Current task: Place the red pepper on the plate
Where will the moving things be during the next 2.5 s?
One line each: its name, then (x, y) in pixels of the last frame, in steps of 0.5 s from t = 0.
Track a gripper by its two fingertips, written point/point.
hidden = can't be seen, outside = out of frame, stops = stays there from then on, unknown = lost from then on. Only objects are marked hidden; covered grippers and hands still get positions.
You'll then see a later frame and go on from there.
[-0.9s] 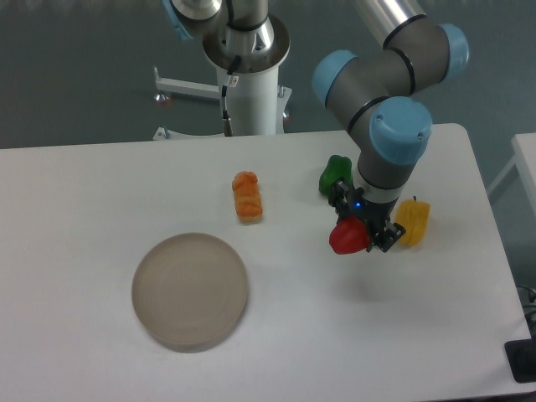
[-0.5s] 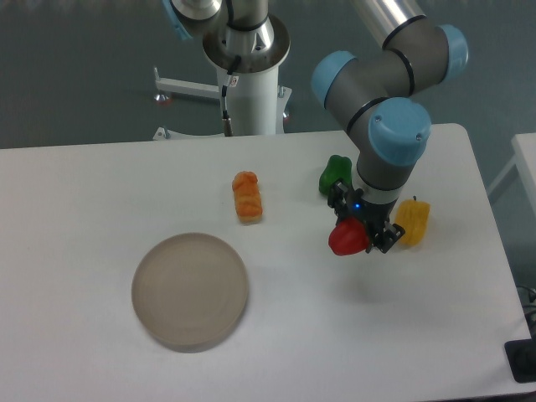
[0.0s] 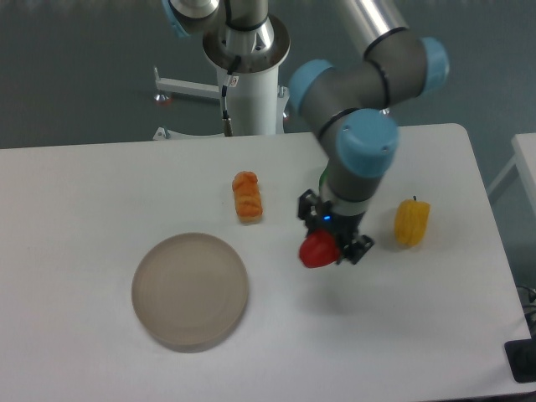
red bell pepper: (320, 250) (239, 268) (187, 279) (180, 281) stops
gripper: (342, 253)/(325, 239) (242, 278)/(225, 266) (200, 284)/(181, 268) (208, 291)/(174, 265) (303, 267)/(268, 236) (359, 248)/(332, 211)

